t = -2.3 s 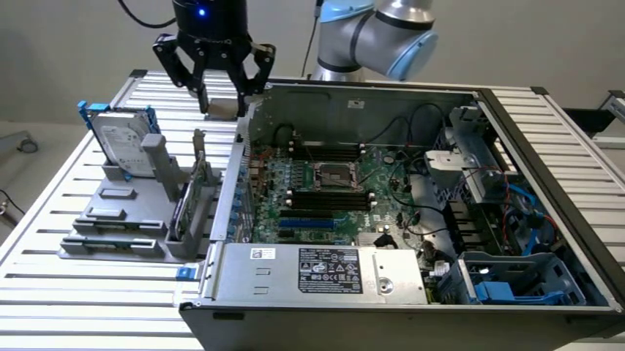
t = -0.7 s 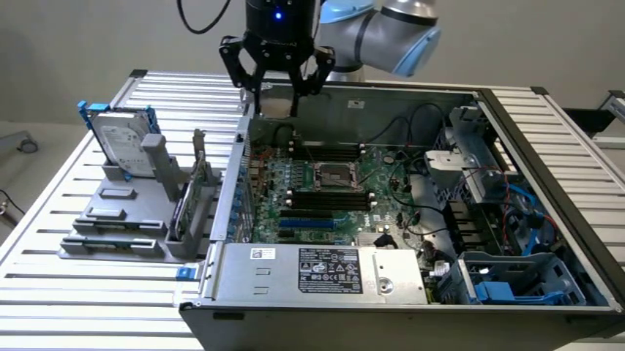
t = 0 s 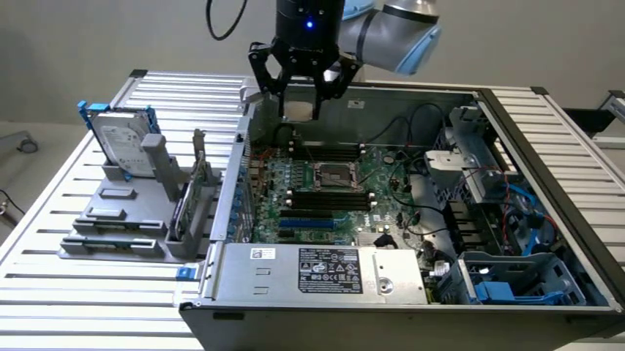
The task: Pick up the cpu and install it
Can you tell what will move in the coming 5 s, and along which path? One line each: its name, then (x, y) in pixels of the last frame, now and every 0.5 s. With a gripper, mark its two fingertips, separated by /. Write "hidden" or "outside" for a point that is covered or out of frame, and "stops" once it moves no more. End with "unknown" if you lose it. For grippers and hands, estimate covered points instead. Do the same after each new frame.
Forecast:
square CPU chip: (298, 111) (313, 114) (325, 116) (333, 119) (340, 124) (341, 128) (341, 132) (342, 137) (341, 141) (340, 144) (340, 146)
gripper: (314, 116)/(284, 114) (328, 118)/(299, 116) (341, 120)/(313, 118) (352, 123)/(324, 121) (353, 127)/(326, 125) (354, 132)/(327, 130) (354, 136)/(328, 134) (355, 140)/(328, 138) (354, 144)/(328, 142) (353, 147)/(328, 146) (352, 149)/(328, 148)

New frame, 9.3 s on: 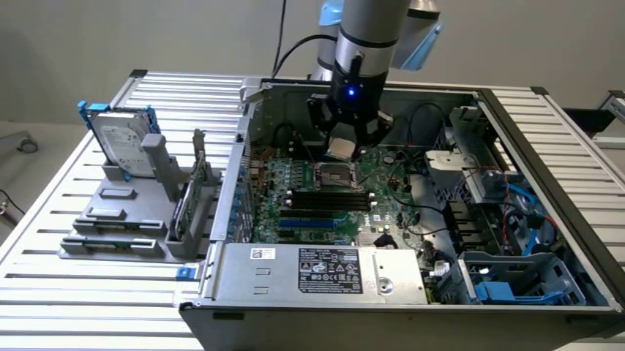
gripper: (354, 155)/(330, 147) (354, 156)/(331, 147) (354, 157)/(332, 147) (355, 159)/(333, 147) (355, 160)/(335, 148) (355, 162)/(336, 148) (354, 163)/(337, 149) stops

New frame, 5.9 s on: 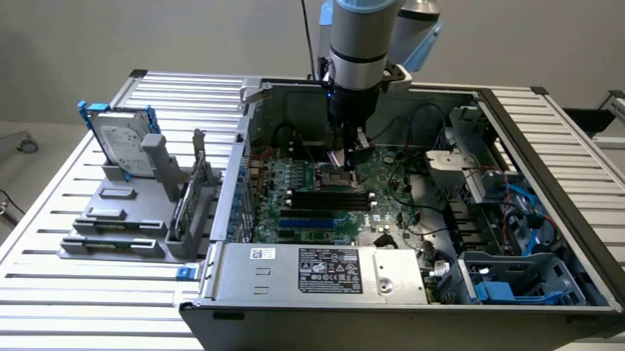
square CPU chip: (342, 158) (341, 159) (340, 161) (338, 162) (337, 163) (336, 165) (336, 166) stops
gripper: (349, 168)/(339, 151) (345, 170)/(337, 152) (343, 172)/(336, 154) (342, 173)/(336, 156) (341, 175)/(336, 157) (339, 176)/(335, 158) (337, 177)/(334, 159) stops

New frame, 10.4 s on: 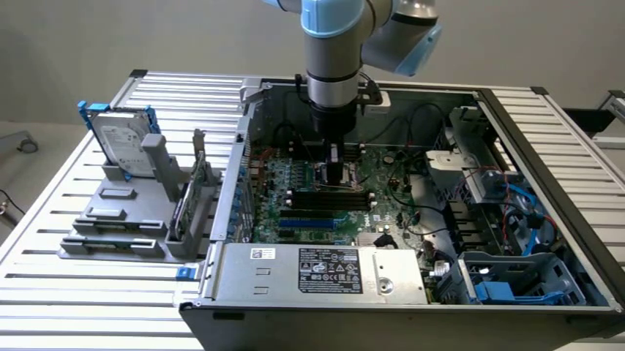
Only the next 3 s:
gripper: (335, 185)/(334, 165) (335, 182)/(334, 162) (334, 178)/(333, 158) (331, 174)/(330, 156) (325, 168)/(325, 157) (319, 162)/(319, 159) (317, 159)/(317, 159)

